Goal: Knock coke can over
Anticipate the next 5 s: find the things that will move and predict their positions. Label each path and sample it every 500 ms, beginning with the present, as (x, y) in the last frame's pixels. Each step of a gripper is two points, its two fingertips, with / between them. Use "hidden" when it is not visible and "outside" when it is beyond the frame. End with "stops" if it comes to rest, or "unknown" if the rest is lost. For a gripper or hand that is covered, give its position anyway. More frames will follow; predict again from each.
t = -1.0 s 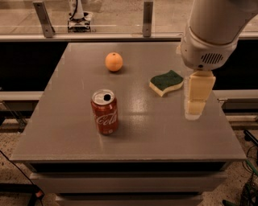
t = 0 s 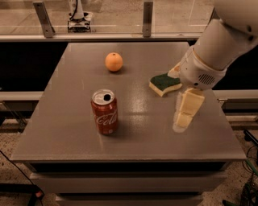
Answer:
red Coca-Cola can: (105, 112) (105, 112) (105, 112) (105, 112) (105, 112) (105, 112) (105, 112) (105, 112) (105, 111) (109, 106) (112, 97)
robot gripper: (179, 130)/(170, 74) (161, 133)/(158, 82) (152, 133)/(150, 85) (150, 137)/(145, 87) (148, 142)/(139, 89) (137, 144)/(132, 91) (125, 144)/(122, 92) (110, 141)/(110, 95) (101, 131)/(103, 105) (105, 126)/(107, 101) (111, 117)/(112, 94)

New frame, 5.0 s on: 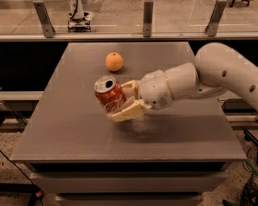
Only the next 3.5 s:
red Coca-Cola can: (112, 97) (119, 88) (132, 90) (147, 97) (163, 105) (164, 115) (160, 116) (157, 116)
robot gripper: (111, 117)/(112, 94) (124, 106)/(121, 84) (139, 107)/(135, 85) (155, 113)/(151, 91) (171, 120)/(166, 97) (172, 130)/(168, 106) (175, 138)/(165, 98) (178, 145)/(164, 89)

